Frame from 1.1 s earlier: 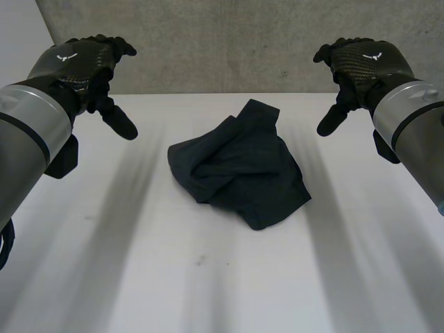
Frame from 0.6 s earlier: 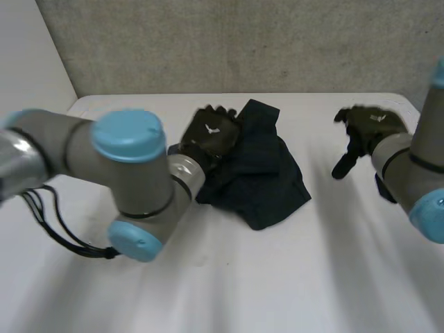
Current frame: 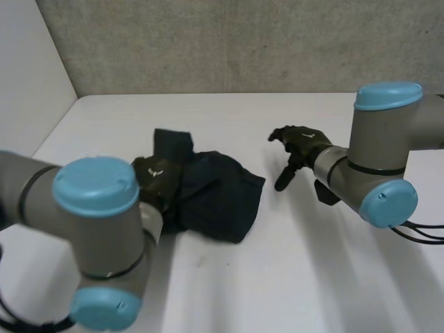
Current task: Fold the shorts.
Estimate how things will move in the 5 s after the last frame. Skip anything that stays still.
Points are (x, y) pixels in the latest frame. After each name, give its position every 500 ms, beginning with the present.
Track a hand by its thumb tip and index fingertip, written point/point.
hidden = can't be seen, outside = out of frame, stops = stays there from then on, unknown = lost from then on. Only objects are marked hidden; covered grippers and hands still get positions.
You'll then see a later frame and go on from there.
dark shorts: (198, 190) (189, 206) (188, 197) (198, 151) (208, 105) (223, 147) (227, 187) (220, 187) (212, 183) (212, 180) (214, 179)
left robot hand: (179, 193)/(177, 171) (157, 222)/(157, 161) (144, 240)/(145, 155) outside outside (182, 171)/(188, 151) (178, 177)/(182, 148) (169, 186)/(168, 150) (147, 181)/(144, 157) (138, 134)/(145, 108) (146, 153)/(152, 125)
right robot hand: (278, 188)/(270, 139) (251, 188)/(240, 157) (234, 189)/(222, 168) outside outside (272, 194)/(264, 177) (275, 187)/(266, 168) (280, 173)/(270, 152) (291, 152)/(278, 127) (313, 140)/(298, 112) (310, 172)/(294, 131)

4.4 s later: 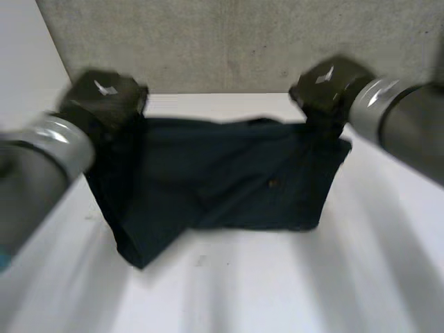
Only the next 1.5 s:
left robot hand: (136, 130)/(144, 104) (144, 149)/(150, 121) (153, 168)/(157, 139) (161, 187)/(164, 156)
right robot hand: (314, 133)/(298, 108) (311, 165)/(295, 127) (308, 197)/(291, 146) (305, 230)/(288, 165)

